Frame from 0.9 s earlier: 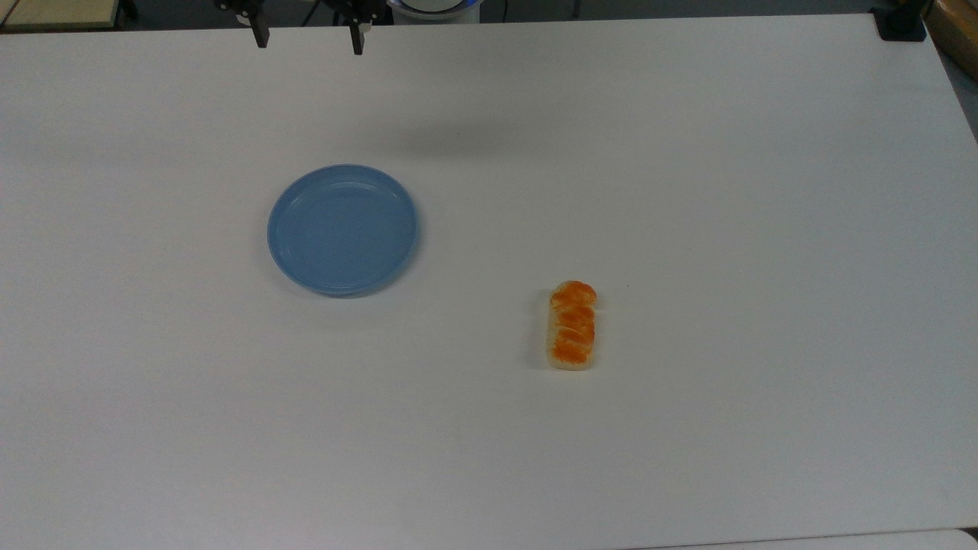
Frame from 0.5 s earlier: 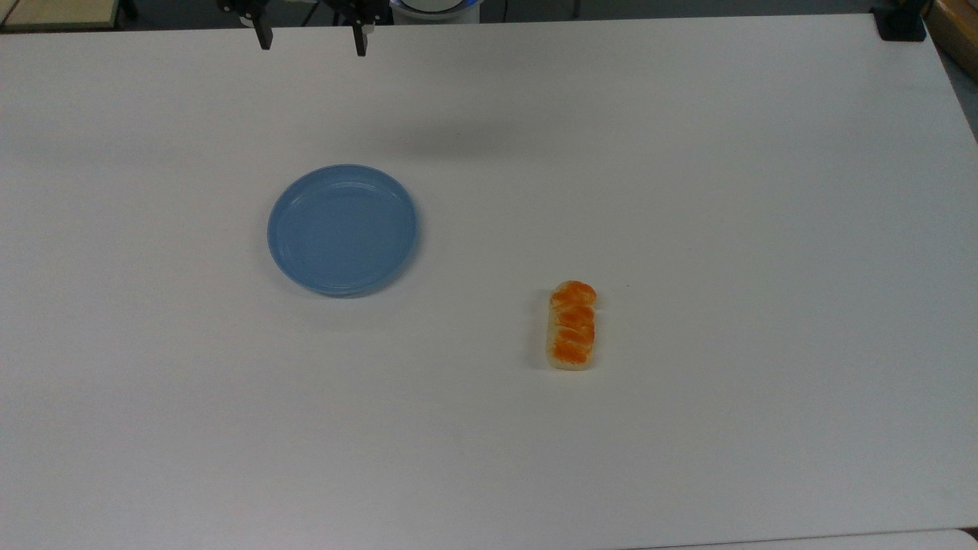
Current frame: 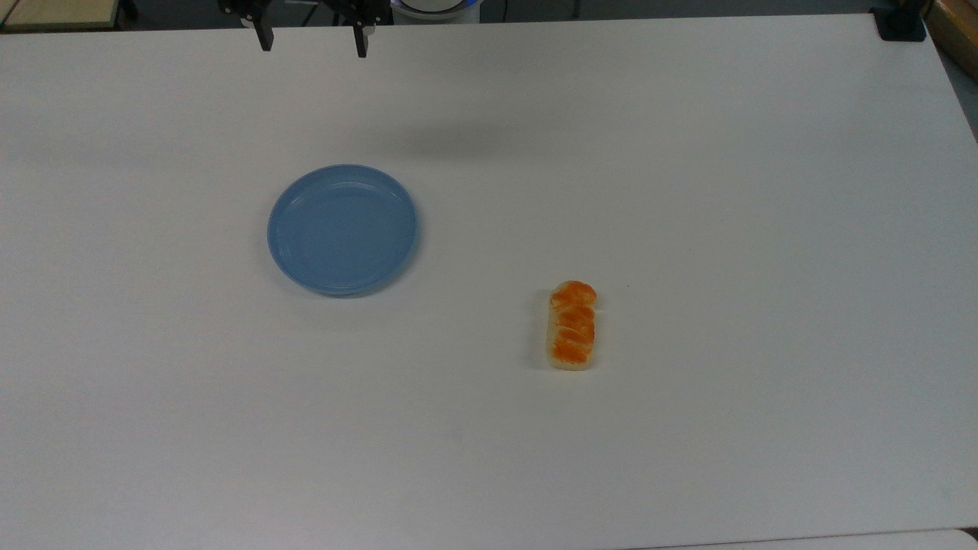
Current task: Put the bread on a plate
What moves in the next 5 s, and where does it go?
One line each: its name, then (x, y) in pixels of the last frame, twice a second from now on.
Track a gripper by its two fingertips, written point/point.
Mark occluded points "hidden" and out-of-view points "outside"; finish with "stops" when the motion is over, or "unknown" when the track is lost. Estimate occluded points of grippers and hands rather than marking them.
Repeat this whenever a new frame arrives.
golden bread roll: (573, 325) (573, 325) (573, 325) (573, 325) (573, 325) (573, 325) (573, 325) (573, 325) (572, 326) (550, 312) (477, 241)
gripper: (273, 46)/(359, 51) (305, 75)/(388, 78) (370, 161)/(447, 161) (425, 205)/(499, 205) (487, 242)/(557, 251) (527, 279)/(596, 287) (537, 302)/(604, 312) (546, 305)/(606, 312) (559, 311)/(590, 315) (553, 307)/(580, 311) (472, 224)/(501, 228)

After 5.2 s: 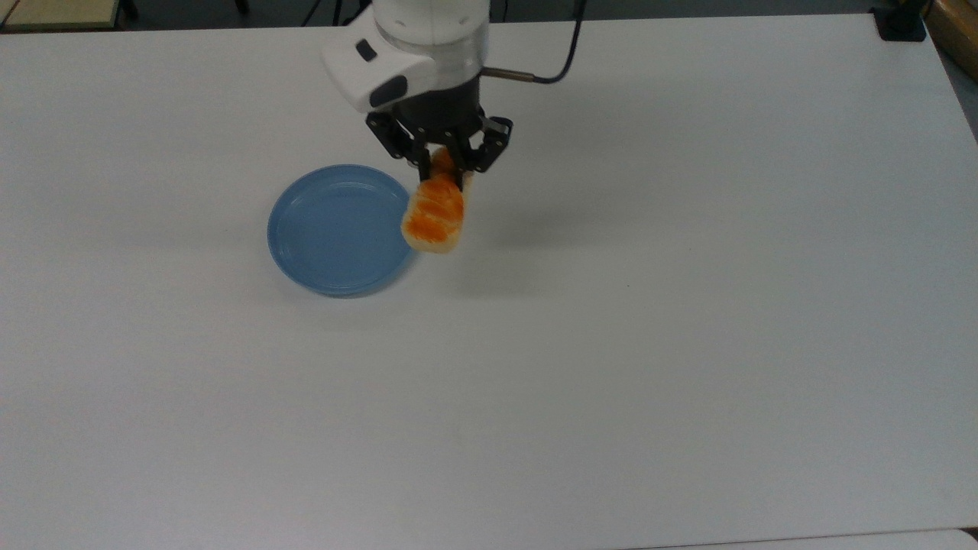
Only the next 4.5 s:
golden bread roll: (439, 200) (345, 185) (317, 206) (323, 215) (338, 228) (348, 231) stops
gripper: (425, 177)/(456, 182) (322, 151)/(351, 156) (309, 192)/(334, 196) (316, 200)/(339, 204) (333, 216)/(357, 219) (317, 212)/(381, 221) (273, 142)/(343, 155) (205, 30)/(288, 48) (242, 35)/(330, 44) (256, 63)/(343, 71)

